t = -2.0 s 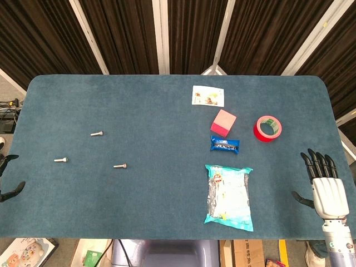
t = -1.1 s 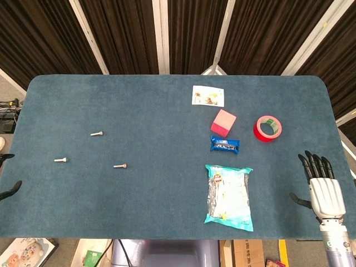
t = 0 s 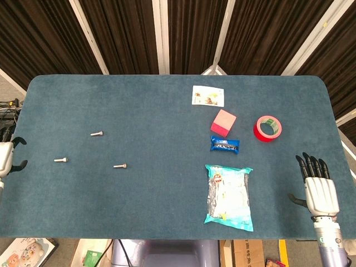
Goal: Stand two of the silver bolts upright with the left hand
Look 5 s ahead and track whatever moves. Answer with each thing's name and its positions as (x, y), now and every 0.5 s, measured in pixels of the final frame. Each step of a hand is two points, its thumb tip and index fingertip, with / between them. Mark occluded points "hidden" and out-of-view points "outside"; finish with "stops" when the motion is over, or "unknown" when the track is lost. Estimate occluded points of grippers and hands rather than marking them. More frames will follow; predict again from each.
left robot hand: (27, 161)/(26, 144) (39, 160)/(39, 148) (49, 160)/(49, 149) (58, 163)/(59, 154) (61, 163)/(61, 157) (59, 163)/(59, 158) (58, 163)/(58, 159) (57, 162)/(57, 158) (58, 159)/(58, 155) (60, 159)/(60, 154) (61, 159)/(61, 155)
right robot hand: (289, 194)/(296, 156) (288, 194)/(296, 156) (288, 194)/(296, 156) (289, 193)/(298, 156) (289, 193)/(299, 155) (289, 193)/(301, 155) (289, 193)/(301, 155) (289, 193)/(302, 155) stops

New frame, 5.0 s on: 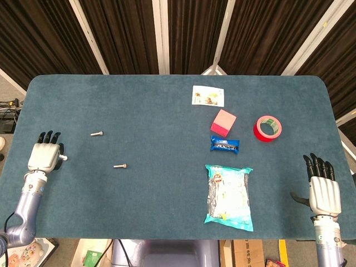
left robot hand: (61, 159)/(61, 155) (61, 159)/(62, 148) (63, 141)/(63, 130) (77, 136)/(76, 122) (88, 137)/(88, 123) (93, 138)/(93, 128) (96, 136)/(96, 131) (96, 136)/(96, 132) (95, 136)/(95, 132) (95, 136)/(94, 132) (99, 137)/(99, 133)
right robot hand: (291, 193)/(304, 155) (291, 193)/(304, 155) (294, 192)/(306, 155) (299, 192)/(311, 155) (303, 191)/(317, 154) (304, 190)/(318, 154) (304, 190)/(319, 154) (305, 190)/(320, 154) (306, 189)/(323, 154) stops

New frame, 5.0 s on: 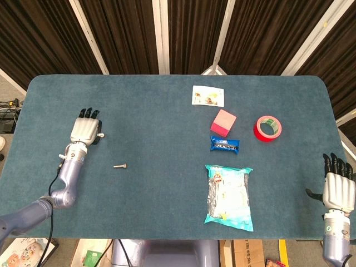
left robot hand: (99, 137)/(99, 133) (101, 140)/(101, 135) (101, 140)/(101, 135) (98, 140)/(99, 133) (96, 143)/(97, 131) (94, 164)/(95, 152) (107, 168)/(107, 157) (112, 168)/(112, 159) (114, 169)/(114, 161) (116, 169)/(116, 163) (117, 168)/(117, 164)
right robot hand: (306, 189)/(324, 154) (308, 189)/(327, 154) (308, 189)/(327, 154) (306, 189)/(325, 154) (305, 190)/(323, 155) (305, 190)/(324, 155) (308, 190)/(327, 154) (306, 190)/(323, 153) (301, 189)/(314, 151) (302, 189)/(317, 151) (303, 188)/(318, 151)

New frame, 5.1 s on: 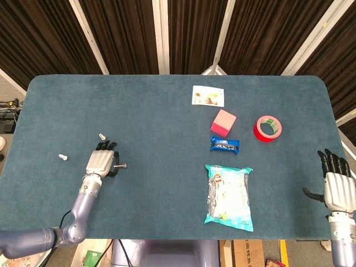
silver bolt: (120, 166) (119, 164) (117, 163) (119, 162) (118, 161) (116, 158) (116, 152) (119, 154) stops
left robot hand: (117, 168)/(117, 164) (116, 167)/(116, 162) (114, 165)/(115, 161) (116, 165)/(116, 160) (116, 163)/(116, 159) (115, 160)/(115, 156) (114, 155)/(114, 150) (118, 156)/(118, 151) (120, 157)/(120, 150) (127, 148)/(128, 138) (100, 152)/(101, 137)

